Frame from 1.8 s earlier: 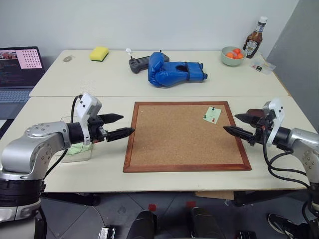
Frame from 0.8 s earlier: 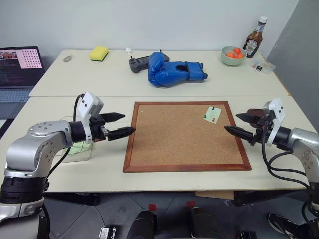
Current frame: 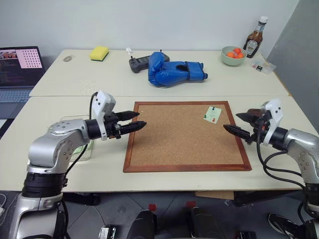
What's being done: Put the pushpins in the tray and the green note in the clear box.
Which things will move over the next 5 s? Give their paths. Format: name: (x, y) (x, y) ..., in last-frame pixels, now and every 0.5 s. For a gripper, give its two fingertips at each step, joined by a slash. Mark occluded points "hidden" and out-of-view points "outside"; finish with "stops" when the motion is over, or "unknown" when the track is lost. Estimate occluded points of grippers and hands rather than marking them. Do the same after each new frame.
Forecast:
left gripper: (140, 114)/(147, 123) (161, 121)/(162, 122) (173, 128)/(174, 129) (179, 130)/(179, 132) stops
right gripper: (223, 125)/(235, 115) (214, 121)/(230, 112) (208, 114)/(224, 107) (206, 111)/(222, 106) (209, 109)/(219, 106) (213, 108)/(216, 107) (214, 105)/(216, 104) (228, 100)/(229, 99) (256, 108)/(257, 107) (259, 113)/(260, 112) (252, 109)/(264, 107)

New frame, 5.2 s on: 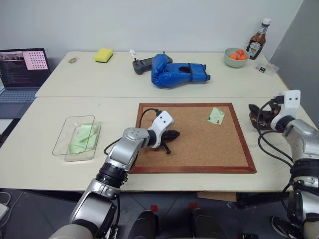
right gripper: (249, 105)/(267, 103) (214, 121)/(226, 111) (206, 124)/(217, 116) (211, 120)/(216, 117) (216, 117)/(217, 115) (228, 107)/(229, 106) (258, 103)/(259, 102) (264, 113)/(267, 112) (261, 116)/(271, 114) (244, 96)/(261, 93) (222, 105)/(235, 99)

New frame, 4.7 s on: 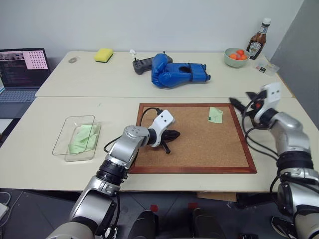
green note: (215, 115) (215, 115) (215, 116) hidden hidden (216, 110) (205, 110) (191, 110) (187, 110) stops
left gripper: (180, 132)/(180, 134) (180, 133)/(180, 135) (179, 134)/(180, 135) (180, 134)/(180, 135) (180, 134)/(181, 135) (179, 128)/(182, 130) (180, 117)/(187, 121) (181, 111)/(192, 115) (181, 108)/(191, 112) (181, 106)/(185, 108) (184, 109)/(186, 110)
right gripper: (229, 98)/(246, 92) (217, 109)/(227, 104) (205, 119)/(208, 117) (216, 109)/(218, 107) (229, 96)/(231, 95) (217, 98)/(218, 97) (197, 100)/(198, 99) (184, 100)/(185, 99) (179, 100)/(180, 98) (178, 100)/(179, 98) (187, 97)/(188, 95)

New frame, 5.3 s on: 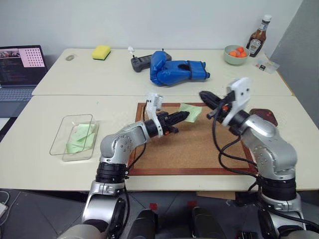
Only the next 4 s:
green note: (190, 113) (208, 127) (203, 130) (202, 131) (203, 131) (198, 127) (176, 113) (121, 107) (75, 117)
red pushpin: (269, 114) hidden hidden hidden hidden hidden (273, 118) hidden (275, 120)
left gripper: (188, 112)/(189, 114) (204, 124)/(206, 126) (200, 128)/(201, 129) (199, 129)/(200, 130) (200, 129)/(201, 130) (195, 124)/(197, 126) (173, 111)/(174, 112) (118, 106)/(120, 107) (72, 117)/(74, 117)
right gripper: (199, 93)/(201, 92) (256, 104)/(258, 103) (252, 112)/(254, 111) (248, 109)/(258, 108) (244, 103)/(261, 102) (247, 92)/(266, 90) (237, 99)/(254, 89) (195, 131)/(203, 109) (170, 140)/(174, 115)

